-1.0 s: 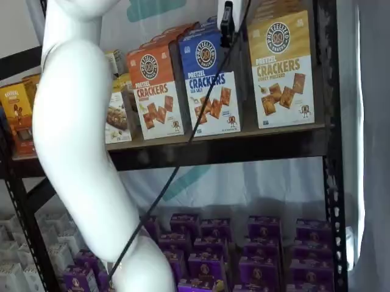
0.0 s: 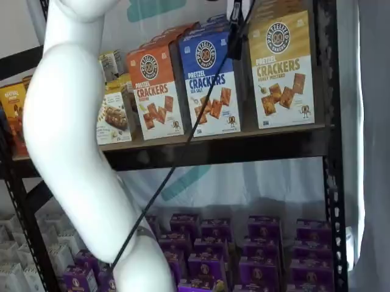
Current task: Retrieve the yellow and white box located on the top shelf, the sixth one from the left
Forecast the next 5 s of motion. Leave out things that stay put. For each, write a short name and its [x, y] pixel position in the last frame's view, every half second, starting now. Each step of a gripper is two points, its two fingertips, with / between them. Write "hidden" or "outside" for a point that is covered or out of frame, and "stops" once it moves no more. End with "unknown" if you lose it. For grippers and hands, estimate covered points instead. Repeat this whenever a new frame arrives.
gripper: [234, 56]/[241, 33] [238, 39]/[245, 11] [253, 35]/[259, 7] [260, 36]/[263, 10] [259, 41]/[262, 16] [259, 36]/[263, 11] [263, 42]/[265, 17] [263, 39]/[265, 18] [265, 41]/[266, 22] stops

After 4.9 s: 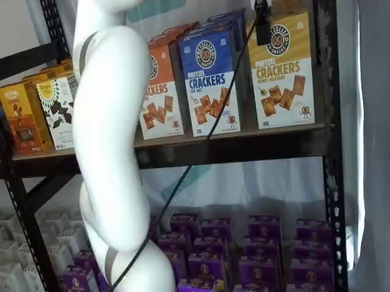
yellow and white cracker box: [282, 72] [282, 72] [282, 72] [282, 72] [282, 72] [281, 72] [280, 72] [273, 79] [249, 98] [221, 115] [199, 130]
gripper: [264, 42]/[266, 24] [265, 43]/[266, 25] [264, 41]/[265, 26] [264, 40]/[266, 26] [264, 40]/[265, 27] [264, 39]/[265, 27] [262, 37]/[264, 25] [256, 42]/[258, 29] [227, 63]/[231, 51] [194, 84]/[201, 72] [175, 93]/[183, 81]

